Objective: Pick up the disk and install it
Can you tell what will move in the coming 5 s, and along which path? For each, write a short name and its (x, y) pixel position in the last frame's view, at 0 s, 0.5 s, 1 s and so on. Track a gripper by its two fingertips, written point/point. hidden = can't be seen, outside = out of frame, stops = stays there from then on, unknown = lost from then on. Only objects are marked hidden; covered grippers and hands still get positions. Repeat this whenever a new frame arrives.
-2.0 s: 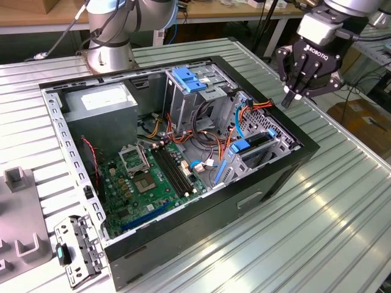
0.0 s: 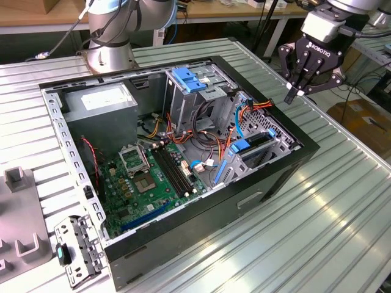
gripper: (290, 99)/(290, 99) (290, 99)/(290, 99) (290, 99)/(290, 99) (290, 99)/(290, 99) (290, 98)/(290, 99) (287, 96)/(287, 96) (285, 94)/(285, 94) (284, 95)/(284, 95) (280, 96)/(280, 96) (277, 98)/(277, 98) (274, 96)/(274, 96)

